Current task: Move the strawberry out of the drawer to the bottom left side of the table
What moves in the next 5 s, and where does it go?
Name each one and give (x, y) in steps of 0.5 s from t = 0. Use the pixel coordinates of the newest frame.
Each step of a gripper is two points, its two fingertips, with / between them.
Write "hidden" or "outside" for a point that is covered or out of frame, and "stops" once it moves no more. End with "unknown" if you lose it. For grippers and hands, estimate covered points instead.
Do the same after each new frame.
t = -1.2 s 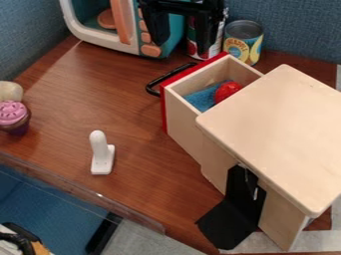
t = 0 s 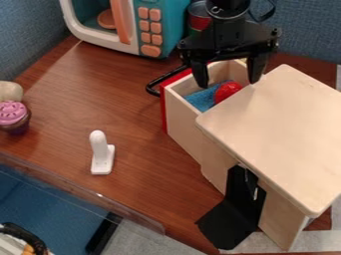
red toy strawberry: (228, 96) (228, 96) (228, 96) (228, 96) (228, 96) (228, 96) (228, 96) (228, 96) (243, 66) (213, 37) (147, 34)
black robot gripper: (204, 87)/(254, 83) (199, 84)/(246, 74) (196, 90)/(239, 76) (198, 97)/(239, 82) (202, 103)/(241, 87) (206, 106)/(244, 90) (208, 112)/(245, 96) (211, 113)/(243, 100) (225, 84)/(263, 70) (193, 55)/(238, 42) (127, 52)/(172, 39)

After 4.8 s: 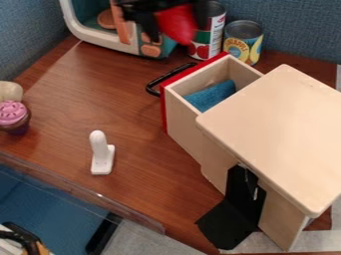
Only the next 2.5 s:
red toy strawberry: (176, 23) (103, 50) (78, 96) (81, 111) (72, 119) (72, 129)
black robot gripper: (155, 42)/(202, 29) (85, 67)/(126, 54) (62, 110)/(100, 101) (64, 122)/(101, 117) (55, 131)/(91, 126) (51, 134)/(91, 128)

